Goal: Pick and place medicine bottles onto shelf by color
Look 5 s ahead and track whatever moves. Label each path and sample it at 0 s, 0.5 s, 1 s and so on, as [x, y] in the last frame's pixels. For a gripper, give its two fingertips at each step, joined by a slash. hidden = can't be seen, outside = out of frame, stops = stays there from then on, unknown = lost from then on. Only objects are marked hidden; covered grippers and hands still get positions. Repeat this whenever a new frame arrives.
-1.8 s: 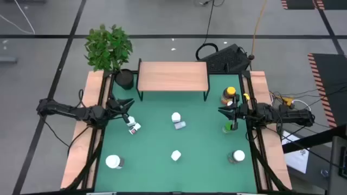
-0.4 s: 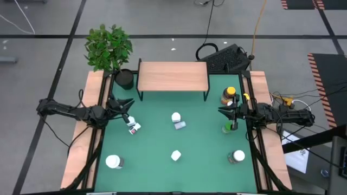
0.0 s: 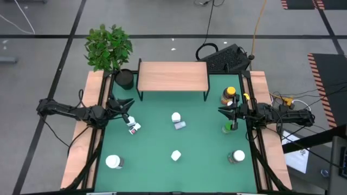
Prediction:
robot's left gripper: [134, 99]/[135, 101] [134, 99]/[135, 101] [134, 99]/[135, 101] [134, 99]/[135, 101] [134, 99]/[135, 100] [132, 96]/[133, 97] [131, 89]/[132, 91] [142, 103]/[143, 105] [143, 119]/[144, 121] [141, 121]/[143, 124] [116, 146]/[121, 148]
robot's right gripper: [218, 111]/[218, 109] [218, 111]/[218, 109] [218, 111]/[218, 109] [218, 111]/[218, 109] [224, 105]/[225, 103] [230, 88]/[232, 87] [234, 83]/[235, 82] [222, 92]/[223, 91] [216, 97]/[217, 96] [214, 99]/[216, 95] [217, 96]/[220, 89]

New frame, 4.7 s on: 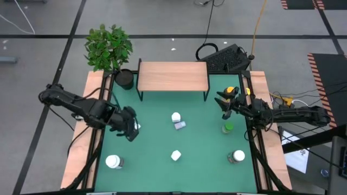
large white medicine bottle: [114, 162] [114, 162] [114, 162] [114, 162] [115, 162] [117, 164] [122, 163] [136, 151] [151, 139] [160, 134] [169, 128]
robot's left gripper: [130, 129]/[133, 132] [110, 152]/[115, 154] [110, 156]/[115, 157] [109, 160]/[120, 163] [109, 159]/[123, 160] [110, 163]/[120, 164] [112, 162]/[121, 164] [127, 145]/[134, 149] [143, 134]/[148, 140] [161, 122]/[162, 131] [167, 118]/[167, 128]
robot's right gripper: [215, 98]/[217, 93] [217, 96]/[220, 90] [214, 98]/[217, 91] [213, 98]/[216, 92] [212, 99]/[215, 93] [211, 100]/[214, 94] [211, 100]/[214, 94] [211, 108]/[212, 101] [201, 117]/[200, 108] [189, 129]/[185, 118] [181, 132]/[176, 122]

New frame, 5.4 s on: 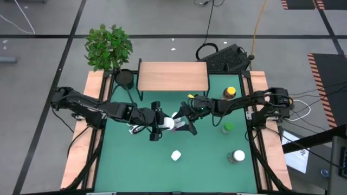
large white medicine bottle: [170, 124] [171, 120] [173, 118] [173, 116] [176, 115] [178, 114] [181, 113] [180, 112] [180, 109] [179, 105] [179, 103]
robot's left gripper: [171, 116]/[171, 125] [174, 113]/[174, 122] [177, 111]/[177, 121] [177, 110]/[177, 121] [177, 111]/[177, 121] [183, 110]/[183, 120] [185, 107]/[186, 117] [185, 105]/[186, 116] [179, 98]/[184, 111] [178, 98]/[182, 110] [178, 98]/[180, 107]
robot's right gripper: [175, 131]/[172, 121] [173, 128]/[171, 117] [171, 126]/[169, 114] [171, 123]/[170, 110] [181, 118]/[180, 104] [185, 116]/[185, 102] [179, 121]/[178, 107] [177, 120]/[176, 110] [176, 115]/[177, 106] stops

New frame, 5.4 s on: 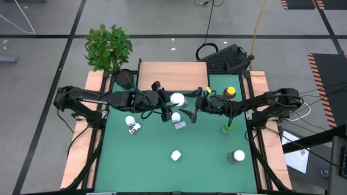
large white medicine bottle: [178, 100] [165, 80] [155, 67] [149, 62] stops
robot's left gripper: [174, 93]/[178, 101] [163, 72]/[168, 79] [149, 57]/[155, 63] [145, 54]/[151, 60] [144, 54]/[152, 61] [147, 51]/[156, 60] [147, 69]/[153, 78] [147, 114]/[151, 119] [152, 115]/[156, 119] [162, 113]/[165, 119] [166, 116]/[169, 123]
robot's right gripper: [179, 109]/[182, 96] [186, 108]/[189, 95] [186, 108]/[190, 95] [186, 106]/[190, 94] [186, 106]/[191, 93] [187, 103]/[191, 91] [187, 104]/[192, 91] [196, 103]/[199, 90] [198, 98]/[202, 85] [220, 92]/[228, 81] [225, 92]/[234, 83]

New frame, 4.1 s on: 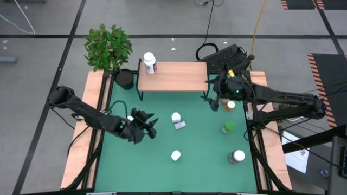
brown bottle with yellow cap: [228, 96] [228, 96] [228, 96] [228, 96] [228, 96] [221, 101] [209, 110] [197, 119] [195, 121] [192, 119] [189, 119]
robot's left gripper: [155, 114]/[159, 118] [165, 114]/[168, 120] [166, 116]/[169, 124] [165, 117]/[168, 124] [166, 116]/[169, 123] [167, 116]/[170, 124] [170, 114]/[175, 124] [186, 118]/[188, 131] [189, 114]/[192, 127] stops
robot's right gripper: [202, 94]/[207, 81] [222, 91]/[231, 81] [226, 93]/[235, 84] [226, 94]/[233, 88] [227, 93]/[232, 88] [228, 95]/[232, 89] [221, 106]/[223, 99] [200, 120]/[199, 112] [192, 124]/[190, 116] [190, 123]/[187, 115] [186, 125]/[183, 116]

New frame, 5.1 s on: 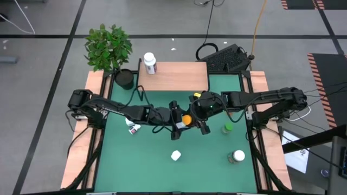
brown bottle with yellow cap: [188, 120] [187, 121] [185, 123] [186, 119] [185, 117] [184, 116] [184, 115] [181, 110] stops
robot's left gripper: [189, 114]/[190, 128] [185, 115]/[186, 130] [179, 113]/[182, 126] [168, 108]/[173, 121] [174, 108]/[178, 121] [185, 108]/[187, 124] [186, 111]/[187, 122] [180, 105]/[183, 116] [184, 104]/[187, 115] stops
robot's right gripper: [186, 125]/[183, 116] [183, 126]/[180, 118] [183, 128]/[179, 119] [185, 126]/[182, 117] [183, 120]/[181, 111] [182, 120]/[180, 111] [182, 121]/[180, 111] [189, 113]/[189, 98] [191, 117]/[191, 103] [183, 120]/[182, 107] [182, 120]/[182, 108]

